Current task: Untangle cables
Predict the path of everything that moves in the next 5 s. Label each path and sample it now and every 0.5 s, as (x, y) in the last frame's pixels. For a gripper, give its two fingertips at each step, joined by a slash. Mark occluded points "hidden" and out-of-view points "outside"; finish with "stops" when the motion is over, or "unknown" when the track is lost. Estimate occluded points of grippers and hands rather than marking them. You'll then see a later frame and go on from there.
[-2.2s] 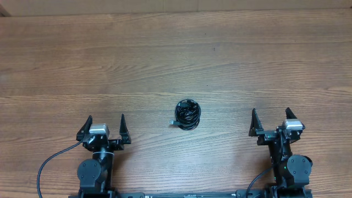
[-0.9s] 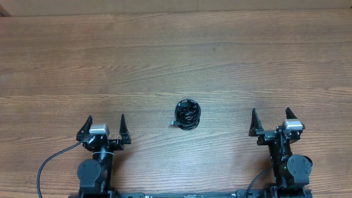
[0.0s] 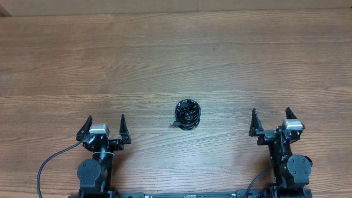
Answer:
robot's left gripper: (92, 117)/(122, 115) (92, 117)/(121, 115) (104, 107)/(132, 114) (98, 98)/(130, 108) (127, 84)/(151, 90) (140, 95)/(168, 95) (150, 106)/(176, 103) (152, 111)/(177, 107) (151, 109)/(176, 105) (151, 106)/(176, 101) (148, 106)/(174, 99)
robot's right gripper: (255, 110)/(286, 109) (255, 110)/(286, 109) (255, 110)/(286, 109) (255, 110)/(286, 109) (255, 110)/(286, 109) (255, 110)/(286, 109) (255, 110)/(286, 109) (245, 114)/(272, 108) (227, 139)/(242, 116) (252, 122)/(280, 113) (240, 118)/(256, 119)

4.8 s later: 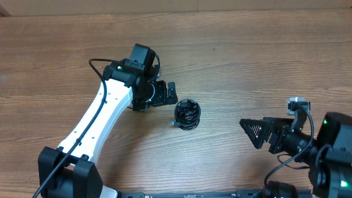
short black USB cable: (188, 114) (188, 114) (188, 114) (188, 114) (188, 113) (188, 111) (188, 109) (195, 106) (203, 103) (211, 98) (219, 92)
long coiled black cable: (187, 115) (187, 115) (187, 115) (187, 115) (187, 114) (186, 112) (186, 111) (194, 108) (201, 106) (209, 100) (217, 95)
robot's left gripper: (151, 105)/(176, 100) (149, 109)/(174, 101) (157, 116)/(181, 110) (165, 118)/(186, 113) (170, 118)/(183, 115) (177, 117)/(177, 117) (178, 106)/(179, 106) (184, 105)/(184, 105) (193, 101)/(193, 101) (206, 95)/(206, 95) (210, 92)/(210, 92)
robot's right gripper: (243, 122)/(263, 119) (238, 113)/(252, 122) (226, 115)/(240, 123) (224, 114)/(239, 122) (225, 114)/(239, 121) (225, 114)/(241, 122) (226, 114)/(241, 122) (226, 114)/(242, 122) (226, 113)/(242, 121) (225, 110)/(240, 118) (229, 106)/(238, 112)

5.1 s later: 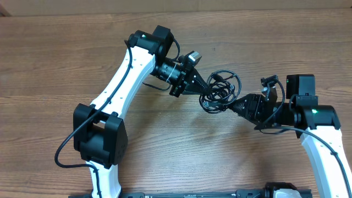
short black USB cable: (221, 91) (222, 89) (222, 92) (215, 92) (202, 99) (200, 102) (198, 105) (200, 106) (212, 103) (219, 111) (220, 118)
long coiled black cable: (218, 93) (220, 92) (220, 94) (215, 93) (207, 98) (205, 101) (203, 105) (203, 107) (213, 104) (217, 108) (215, 115)
robot's left gripper: (211, 91)/(211, 91) (212, 89)/(212, 89) (214, 86)/(214, 86) (204, 78)/(204, 78) (181, 85)/(181, 85) (165, 95)/(165, 95) (165, 96)/(165, 96) (195, 92)/(195, 92) (205, 87)/(206, 87) (200, 91)/(200, 91) (162, 101)/(171, 98)
robot's right gripper: (230, 107)/(238, 112) (223, 104)/(232, 111) (214, 107)/(220, 111) (227, 112)/(230, 114) (246, 115)/(251, 118) (248, 113)/(253, 117) (238, 105)/(251, 116) (223, 105)/(237, 116) (218, 110)/(226, 115) (250, 120)/(252, 122) (253, 116)/(253, 116)

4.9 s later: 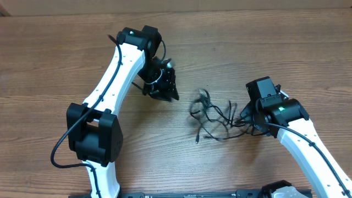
short black USB cable: (220, 121) (219, 108) (211, 106) (202, 92) (202, 85) (205, 81) (207, 81) (210, 99) (186, 99) (191, 96) (184, 92)
long coiled black cable: (215, 117) (215, 106) (205, 104) (197, 95) (197, 95) (200, 97) (198, 98) (190, 105) (187, 95) (194, 92) (190, 92)
robot's left gripper: (169, 101)/(176, 99) (151, 101)/(170, 97) (150, 101)/(173, 96) (155, 99)/(181, 94) (160, 92)/(184, 86) (166, 100)/(189, 96) (174, 103)/(179, 102) (160, 108)/(160, 108) (140, 84)/(140, 84) (168, 64)/(168, 64) (170, 56)/(170, 56)
robot's right gripper: (254, 117)/(254, 117) (236, 88)/(236, 88) (218, 77)/(218, 77) (202, 61)/(202, 61) (200, 59)/(200, 59) (200, 51)/(200, 51) (210, 45)/(210, 45) (234, 63)/(235, 63) (268, 71)/(270, 72) (214, 79)/(231, 86) (177, 102)/(197, 98)

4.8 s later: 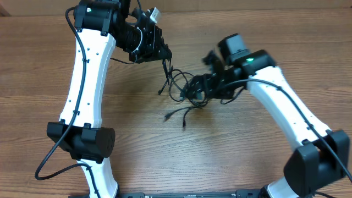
short black USB cable: (184, 92) (184, 92) (186, 92) (191, 90) (195, 87) (197, 68) (221, 32) (275, 30) (289, 57) (264, 84) (240, 110)
long coiled black cable: (190, 92) (189, 92) (189, 92) (185, 95) (181, 97) (176, 99) (172, 100) stops
robot's left gripper: (170, 56)/(170, 56) (172, 57)/(172, 57) (164, 62)/(166, 61) (140, 70)/(152, 66) (146, 74)/(168, 69) (147, 76)/(168, 72) (144, 83)/(166, 80) (140, 83)/(169, 77) (140, 81)/(169, 76) (147, 80)/(175, 73) (158, 77)/(184, 66)
robot's right gripper: (187, 96)/(208, 96) (177, 99)/(191, 94) (185, 95)/(185, 95) (191, 61)/(191, 61) (197, 40)/(197, 40) (199, 24)/(199, 24) outside outside (288, 17)/(288, 17) (262, 72)/(262, 72) (219, 95)/(219, 95)

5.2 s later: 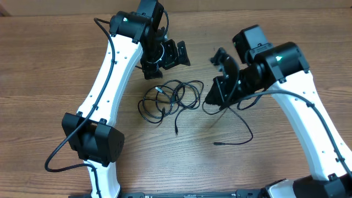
short black USB cable: (230, 121) (226, 125) (222, 128) (218, 132) stops
robot's left gripper: (163, 75)/(188, 63) (167, 74)/(192, 62) (177, 78)/(204, 72) (202, 92)/(227, 96) (212, 103)/(234, 110) (214, 109)/(232, 114) (217, 112)/(233, 118) (220, 114)/(229, 117) (221, 114)/(230, 118) (222, 114)/(229, 117) (224, 116)/(224, 116)
robot's right gripper: (209, 101)/(209, 101) (195, 109)/(218, 101) (234, 77)/(261, 83) (301, 64)/(323, 85) (299, 67)/(320, 89) (294, 73)/(315, 95) (293, 71)/(313, 93) stops

